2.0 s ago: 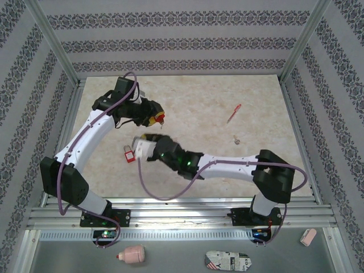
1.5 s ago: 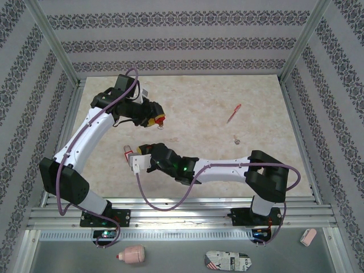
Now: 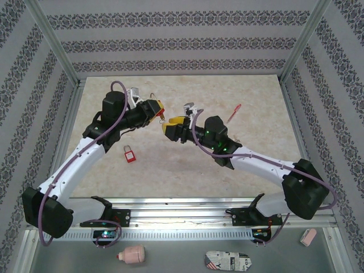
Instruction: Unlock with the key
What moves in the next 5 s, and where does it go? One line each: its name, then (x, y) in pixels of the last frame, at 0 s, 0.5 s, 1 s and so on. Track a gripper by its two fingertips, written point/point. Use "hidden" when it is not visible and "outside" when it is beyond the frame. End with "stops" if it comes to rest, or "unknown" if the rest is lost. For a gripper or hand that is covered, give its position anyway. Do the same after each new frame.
red padlock: (158, 106) (160, 108) (162, 109) (162, 108) (161, 103) (161, 99) (161, 96) (161, 93) (163, 98) (163, 101) (165, 104)
small key with ring: (163, 118) (165, 119) (168, 119) (169, 118) (168, 115) (169, 113) (170, 111) (171, 109) (170, 115) (169, 117) hidden
robot's left gripper: (159, 111)/(162, 107) (162, 113)/(166, 109) (164, 115)/(168, 111) (163, 115)/(167, 111) (164, 110)/(167, 107) (164, 97)/(166, 96) (162, 92)/(162, 93) (166, 98)/(167, 99) (166, 104)/(169, 107) (164, 106)/(169, 107) (165, 111)/(171, 112)
robot's right gripper: (163, 126)/(169, 121) (163, 122)/(168, 119) (164, 120)/(167, 119) (166, 120)/(166, 119) (166, 115)/(166, 115) (167, 103)/(167, 103) (164, 97)/(163, 97) (174, 95)/(172, 96) (186, 97)/(188, 99) (165, 135)/(174, 126) (163, 135)/(173, 124)

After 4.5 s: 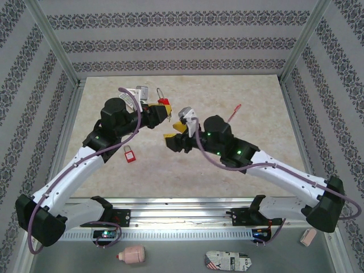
red padlock: (163, 101) (165, 104) (166, 105) (166, 106) (167, 106) (168, 107) (170, 108) (170, 108) (170, 108) (173, 107) (176, 106)
small key with ring: (169, 117) hidden hidden hidden hidden (176, 123) (177, 124) (177, 125) (177, 124) (180, 123) (182, 123)
robot's left gripper: (164, 106)/(169, 107) (165, 111)/(171, 112) (166, 114)/(172, 114) (166, 115)/(172, 114) (164, 114)/(171, 113) (170, 114)/(176, 114) (172, 115)/(177, 116) (172, 115)/(177, 116) (177, 117)/(180, 119) (175, 115)/(177, 119) (178, 110)/(181, 114)
robot's right gripper: (165, 136)/(174, 127) (163, 135)/(173, 124) (164, 132)/(172, 123) (165, 127)/(170, 122) (166, 124)/(166, 123) (172, 123)/(173, 122) (176, 122)/(176, 122) (178, 120)/(178, 120) (182, 117)/(182, 116) (191, 119)/(195, 118) (191, 116)/(191, 113)

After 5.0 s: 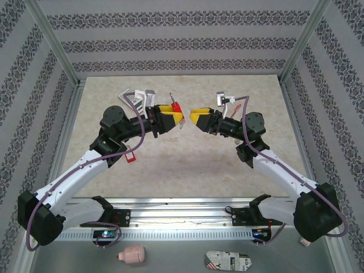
red padlock: (176, 106) (175, 105) (175, 103) (171, 96) (169, 96) (171, 102) (175, 109) (179, 116) (179, 119) (179, 119) (179, 122)
small key with ring: (182, 123) (182, 122) (182, 120) (180, 114) (178, 112) hidden hidden hidden hidden hidden hidden
robot's left gripper: (178, 110)/(181, 114) (179, 109)/(181, 113) (178, 107)/(180, 111) (176, 100)/(177, 105) (174, 98)/(175, 104) (171, 104)/(175, 108) (177, 120)/(182, 125) (176, 120)/(181, 125) (176, 125)/(181, 130) (173, 122)/(178, 127) (170, 122)/(176, 127)
robot's right gripper: (191, 116)/(191, 113) (184, 121)/(184, 118) (182, 118)/(182, 118) (181, 112)/(180, 111) (180, 108)/(178, 106) (198, 95)/(201, 94) (182, 102)/(188, 100) (180, 109)/(181, 109) (183, 110)/(183, 110) (184, 109)/(185, 109) (187, 98)/(197, 102)

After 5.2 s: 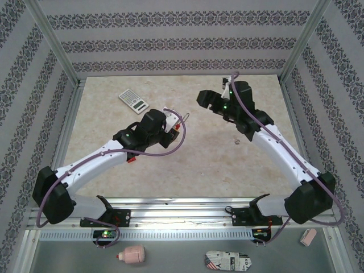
red padlock: (179, 123) (178, 140) stops
small key with ring: (237, 140) (237, 140) (237, 140) (237, 140) (237, 140) (237, 140) (237, 140) (236, 138) (233, 131) (230, 124) (218, 118)
robot's left gripper: (170, 126)/(175, 131) (174, 146)/(179, 150) (171, 149)/(175, 153) (164, 138)/(178, 150) (164, 118)/(183, 128) (161, 132)/(178, 141) (161, 131)/(178, 141) (161, 132)/(178, 141) (162, 131)/(179, 141) (177, 126)/(191, 132) (194, 124)/(203, 123)
robot's right gripper: (199, 96)/(211, 101) (212, 111)/(227, 116) (210, 113)/(225, 117) (226, 124)/(243, 131) (235, 136)/(246, 142) (234, 134)/(242, 138) (234, 139)/(240, 142) (237, 139)/(239, 140) (238, 138)/(239, 139) (234, 126)/(234, 126) (217, 114)/(218, 114)

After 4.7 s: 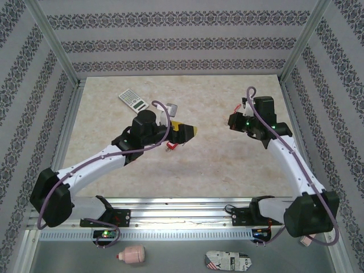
small key with ring: (229, 121) (210, 116) (204, 118) (205, 122) (204, 124) (203, 126) (201, 124) (197, 120) (198, 122) (202, 119) (204, 119)
robot's left gripper: (185, 126)/(196, 129) (197, 123)/(204, 121) (200, 125)/(206, 122) (200, 123)/(205, 121) (200, 122)/(204, 120) (200, 120)/(201, 120) (200, 119)/(200, 119) (196, 110)/(196, 110) (199, 114)/(199, 114) (202, 111)/(202, 111) (204, 112)/(204, 112)
robot's right gripper: (229, 120)/(229, 120) (215, 115)/(215, 115) (208, 117)/(209, 117) (207, 120)/(208, 120) (206, 122)/(207, 122) (206, 124)/(206, 124) (206, 126)/(208, 126) (212, 122)/(225, 124) (200, 120)/(205, 119) (201, 123)/(204, 121) (202, 123)/(204, 122)

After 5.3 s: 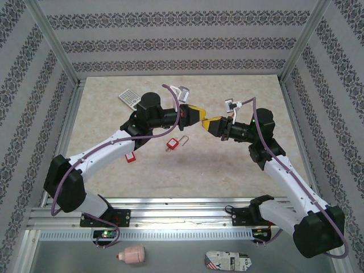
red padlock: (129, 154) (129, 154) (129, 154) (129, 154) (129, 154) (129, 154) (129, 154) (134, 140) (139, 126) (142, 124) (145, 122)
small key with ring: (205, 119) (204, 119) (202, 118) (198, 128) (193, 139) (193, 145) (191, 147) (185, 147) (179, 146) (172, 140) (164, 135)
robot's left gripper: (205, 113)/(205, 113) (205, 112)/(205, 112) (191, 112)/(198, 117) (144, 120)/(162, 119) (121, 155)/(138, 154) (125, 159)/(139, 155) (126, 160)/(136, 156) (130, 157)/(136, 154) (141, 125)/(144, 120) (146, 119)/(147, 114) (148, 121)/(150, 116)
robot's right gripper: (203, 123)/(204, 122) (203, 123)/(203, 123) (204, 122)/(204, 122) (198, 136)/(199, 136) (195, 144)/(196, 144) (195, 150)/(196, 150) (194, 152)/(194, 152) (191, 154)/(192, 154) (181, 145)/(182, 145) (166, 134)/(166, 134) (163, 135)/(164, 135)

